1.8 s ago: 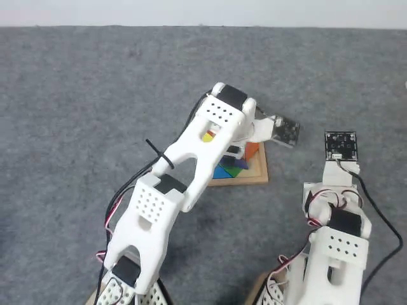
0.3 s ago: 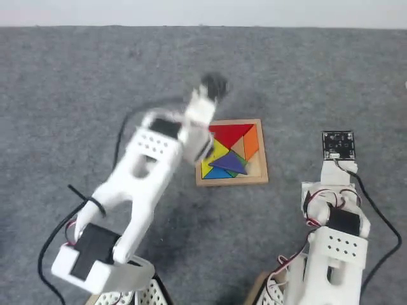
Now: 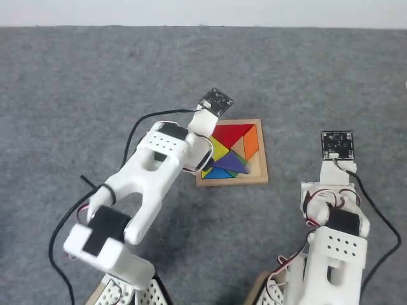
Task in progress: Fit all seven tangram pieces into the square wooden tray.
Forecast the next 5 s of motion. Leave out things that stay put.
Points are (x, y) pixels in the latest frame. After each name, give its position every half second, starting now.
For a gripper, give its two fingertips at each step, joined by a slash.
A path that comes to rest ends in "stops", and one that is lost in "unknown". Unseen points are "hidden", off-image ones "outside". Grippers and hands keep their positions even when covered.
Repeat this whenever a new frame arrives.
purple triangle tangram piece: (230, 163) (231, 164) (231, 164) (230, 163) (230, 163) (231, 163) (232, 161) (235, 162) (238, 165) (242, 168) (245, 169)
left gripper: (212, 163)/(206, 159) (215, 163)/(209, 159) (217, 172)/(211, 168) (215, 157)/(209, 152) (213, 162)/(207, 158) (216, 164)/(210, 159) (220, 154)/(214, 149) (227, 150)/(222, 145) (232, 155)/(226, 150) (237, 160)/(231, 155) (242, 158)/(237, 153)

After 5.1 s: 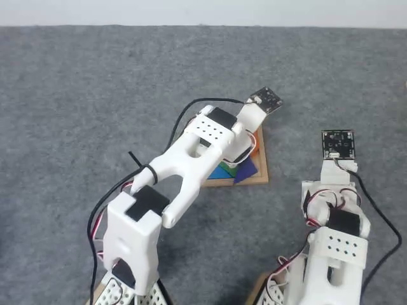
purple triangle tangram piece: (245, 169) (252, 171) (252, 171) (252, 171) (252, 170) (253, 168) stops
left gripper: (244, 157)/(238, 152) (250, 148)/(244, 144) (250, 154)/(245, 149) (251, 160)/(245, 155) (250, 163)/(244, 158) (247, 164)/(242, 159) (245, 165)/(239, 160) (225, 164)/(218, 159) (193, 161)/(183, 156) (173, 159)/(162, 155) (162, 158)/(149, 155)
right gripper: (329, 183)/(320, 183) (329, 183)/(320, 183) (335, 185)/(326, 184) (340, 186)/(332, 185) (343, 187)/(334, 186) (343, 187)/(334, 186) (343, 187)/(334, 186) (335, 185)/(326, 184) (322, 182)/(314, 182) (311, 183)/(302, 184) (300, 186)/(291, 189)

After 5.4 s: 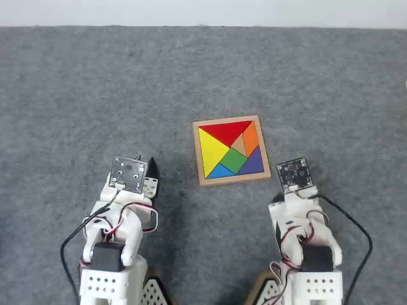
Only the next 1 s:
right gripper: (291, 189)/(282, 192) (292, 206)/(283, 209) (293, 207)/(284, 210)

